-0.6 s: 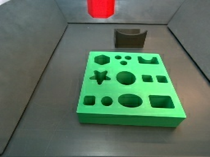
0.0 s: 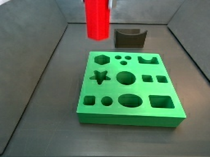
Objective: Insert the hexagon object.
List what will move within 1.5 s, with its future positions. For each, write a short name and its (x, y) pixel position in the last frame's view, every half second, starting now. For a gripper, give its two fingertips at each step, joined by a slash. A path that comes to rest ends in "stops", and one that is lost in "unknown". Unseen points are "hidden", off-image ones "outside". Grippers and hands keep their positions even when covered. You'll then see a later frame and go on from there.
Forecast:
red hexagonal peg: (97, 16) (98, 31) (99, 44) (101, 50)
robot gripper: (85, 2)/(111, 8) (88, 24)/(108, 30) (92, 40)/(108, 46) (95, 47)/(110, 53)

